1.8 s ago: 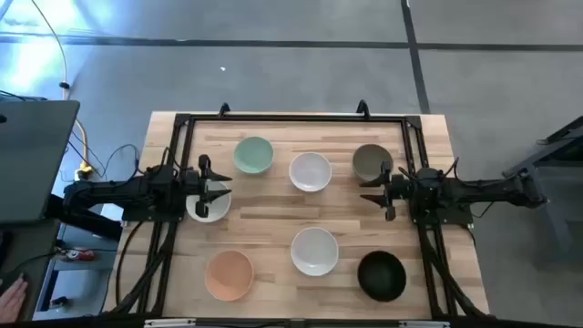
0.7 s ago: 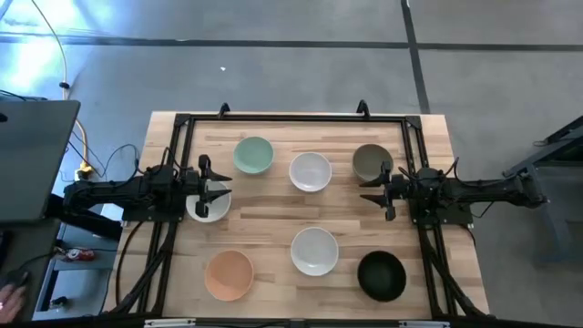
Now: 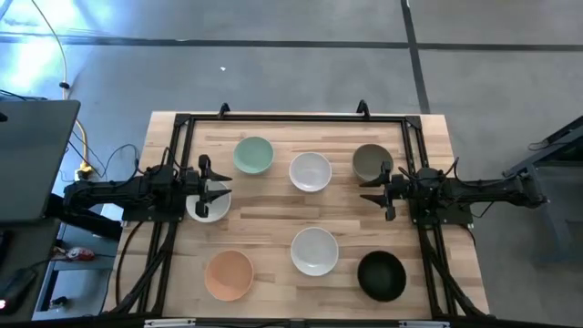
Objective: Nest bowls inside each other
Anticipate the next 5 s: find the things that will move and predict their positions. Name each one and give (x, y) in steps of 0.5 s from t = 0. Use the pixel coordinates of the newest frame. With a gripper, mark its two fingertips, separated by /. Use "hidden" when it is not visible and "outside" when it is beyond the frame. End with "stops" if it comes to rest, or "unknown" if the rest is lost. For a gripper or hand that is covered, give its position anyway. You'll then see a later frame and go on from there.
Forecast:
robot's right gripper: (359, 195)/(359, 187) (359, 195)/(359, 187) (359, 195)/(359, 187) (359, 194)/(359, 185) (360, 193)/(359, 184) (360, 192)/(359, 185) (360, 192)/(359, 185) (362, 189)/(360, 182) (365, 173)/(366, 166) (377, 156)/(381, 151) (387, 152)/(393, 152)

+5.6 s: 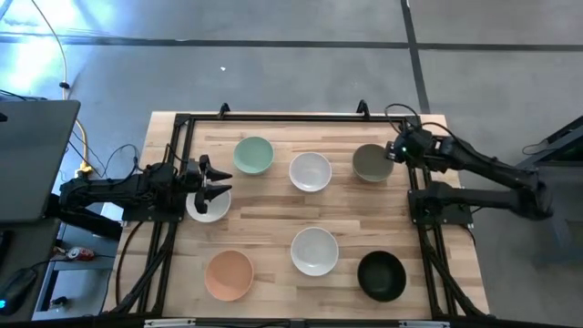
gray-brown bowl: (373, 163) (373, 163) (373, 163) (372, 163) (368, 161) (363, 159) (356, 150) (339, 152) (316, 157) (310, 168) (312, 169)
robot's right gripper: (397, 155)/(404, 157) (388, 154)/(396, 155) (388, 159)/(396, 159) (387, 158)/(393, 158) (382, 161)/(383, 161) (382, 159)/(382, 159) (375, 148)/(375, 148) (357, 148)/(357, 148) (332, 151)/(332, 151) (328, 160)/(328, 160) (328, 162)/(328, 162)

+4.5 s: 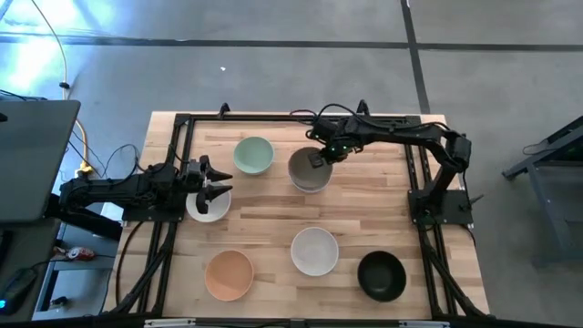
robot's right gripper: (328, 160)/(328, 160) (328, 162)/(328, 162) (324, 165)/(325, 165) (319, 168)/(327, 164) (322, 160)/(331, 154) (327, 194)/(333, 185) (320, 221)/(326, 210) (327, 238)/(332, 230) (327, 236)/(333, 228) (325, 237)/(330, 229) (324, 238)/(329, 231)

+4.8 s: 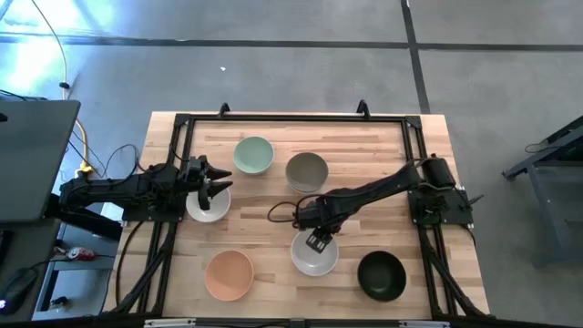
white bowl: (314, 251) (315, 251) (309, 241) (301, 229) (298, 212) (294, 195) (297, 181) (302, 166) (305, 170) (305, 176) (303, 177)
robot's right gripper: (324, 238)/(329, 230) (326, 235)/(327, 234) (323, 234)/(323, 234) (313, 212)/(313, 212) (309, 188)/(309, 188) (310, 181)/(310, 181) (312, 170)/(312, 170) (322, 151)/(322, 151) (323, 163)/(323, 163) (320, 167)/(320, 167) (317, 170)/(323, 168)

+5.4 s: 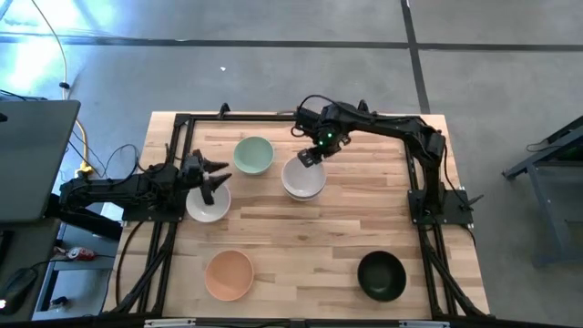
robot's left gripper: (229, 164)/(232, 173) (226, 156)/(231, 161) (232, 145)/(239, 150) (233, 144)/(240, 149) (234, 143)/(242, 148) (236, 144)/(243, 150) (239, 134)/(246, 140) (232, 130)/(239, 136) (236, 140)/(242, 147) (241, 147)/(241, 147) (244, 147)/(244, 147)
robot's right gripper: (315, 163)/(323, 158) (303, 128)/(312, 122) (316, 134)/(323, 126) (335, 133)/(340, 122) (347, 132)/(352, 120) (347, 135)/(351, 123) (347, 137)/(352, 125) (347, 137)/(352, 125) (347, 137)/(351, 124) (347, 135)/(351, 126) (366, 145)/(369, 137)

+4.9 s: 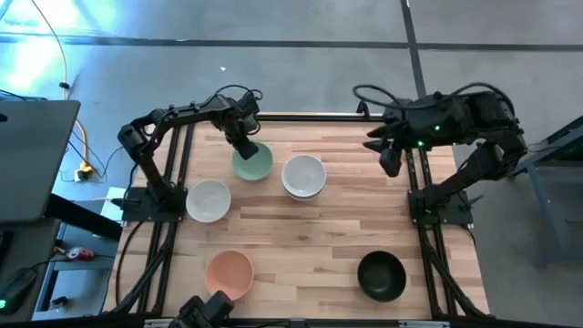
mint green bowl: (252, 161) (261, 159) (265, 150) (281, 162) (302, 169) (306, 168) (307, 167) (306, 174) stops
robot's left gripper: (243, 148)/(243, 148) (253, 143)/(253, 143) (257, 135)/(257, 135) (274, 147)/(274, 147) (294, 151)/(294, 151) (298, 150)/(298, 150) (299, 150)/(299, 150) (299, 161)/(299, 161) (300, 158)/(302, 165) (288, 145)/(292, 156) (264, 137)/(266, 150)

